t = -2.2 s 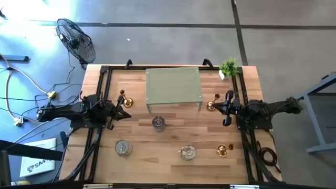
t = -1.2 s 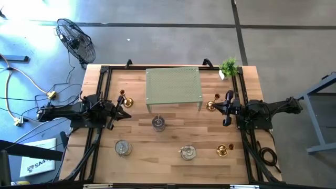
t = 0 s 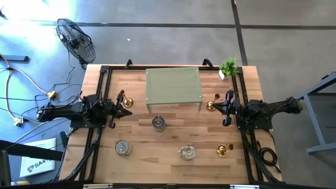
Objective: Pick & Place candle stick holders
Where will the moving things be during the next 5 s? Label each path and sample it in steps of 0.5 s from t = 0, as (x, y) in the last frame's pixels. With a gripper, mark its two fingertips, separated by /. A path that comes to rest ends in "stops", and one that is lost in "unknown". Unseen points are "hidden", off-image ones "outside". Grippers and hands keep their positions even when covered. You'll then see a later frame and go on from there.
robot's left gripper: (133, 115)/(133, 115) (133, 113)/(132, 113) (133, 110)/(133, 111) (132, 100)/(132, 107) (129, 94)/(130, 105) (129, 92)/(130, 102) stops
robot's right gripper: (212, 105)/(212, 105) (212, 105)/(212, 105) (213, 103)/(213, 101) (213, 102)/(215, 96) (220, 95)/(223, 85) (223, 92)/(228, 84) (223, 99)/(228, 91) (218, 100)/(225, 92) (216, 96)/(225, 92) stops

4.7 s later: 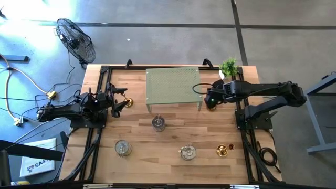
gold candlestick holder: (213, 103) (213, 103) (213, 103) (213, 102) (213, 102) hidden hidden hidden (200, 79) (187, 86) (181, 90)
robot's left gripper: (128, 90)/(130, 101) (128, 90)/(130, 101) (128, 90)/(130, 101) (128, 90)/(130, 101) (129, 90)/(131, 101) (128, 90)/(131, 101) (128, 90)/(131, 101) (128, 88)/(131, 99) (125, 88)/(126, 101) (158, 87)/(156, 100) (177, 91)/(174, 104)
robot's right gripper: (213, 97)/(221, 93) (217, 98)/(225, 94) (219, 98)/(223, 96) (217, 97)/(221, 95) (217, 96)/(218, 96) (218, 93)/(218, 93) (217, 88)/(217, 88) (216, 78)/(216, 78) (204, 83)/(204, 83) (193, 90)/(193, 90) (192, 95)/(192, 95)

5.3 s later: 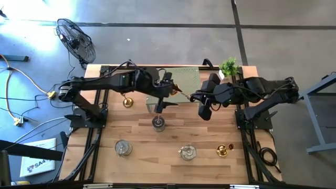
gold candlestick holder: (180, 91) (179, 92) (179, 94) (179, 95) (179, 94) (177, 89) (163, 68) (157, 52) (155, 61) (156, 66) (156, 64)
robot's left gripper: (182, 91)/(179, 104) (184, 92)/(181, 102) (183, 95)/(182, 96) (182, 96)/(182, 96) (182, 96)/(182, 96) (181, 91)/(180, 92) (166, 68)/(166, 68) (161, 52)/(161, 53) (159, 62)/(159, 63) stops
robot's right gripper: (191, 95)/(191, 95) (191, 95)/(191, 95) (191, 96)/(191, 96) (191, 95)/(191, 95) (190, 99)/(191, 93) (199, 98)/(202, 87) (208, 101)/(211, 91) (208, 104)/(211, 94) (205, 107)/(208, 98) (201, 108)/(205, 100) (197, 114)/(200, 105)

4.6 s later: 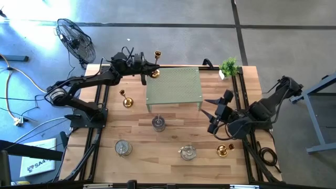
robot's left gripper: (160, 67)/(160, 67) (159, 64)/(159, 64) (158, 66)/(158, 67) (160, 68)/(160, 68) (160, 68)/(160, 68) (160, 68)/(160, 69) (161, 69)/(161, 71) (161, 70)/(161, 72) stops
robot's right gripper: (200, 109)/(204, 101) (197, 114)/(200, 105) (197, 114)/(200, 105) (197, 114)/(200, 106) stops

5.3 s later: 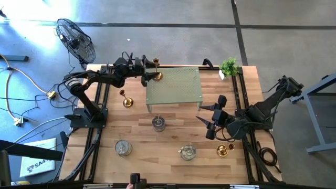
robot's left gripper: (160, 65)/(160, 73) (158, 62)/(159, 70) (159, 60)/(159, 68) (160, 55)/(160, 64) (161, 59)/(157, 68) (152, 81)/(143, 90) (148, 90)/(139, 98) (147, 86)/(142, 96) (141, 91)/(136, 100) (143, 94)/(138, 104) (145, 91)/(143, 102)

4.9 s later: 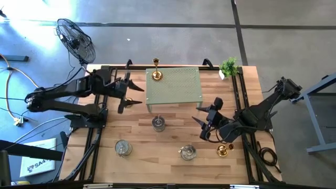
robot's left gripper: (145, 91)/(143, 102) (144, 91)/(143, 101) (143, 87)/(143, 97) (141, 81)/(143, 97) (142, 94)/(140, 108) (144, 104)/(141, 117) (145, 112)/(141, 125) (145, 115)/(143, 128) (149, 118)/(147, 130) (153, 119)/(151, 131) (155, 120)/(153, 132)

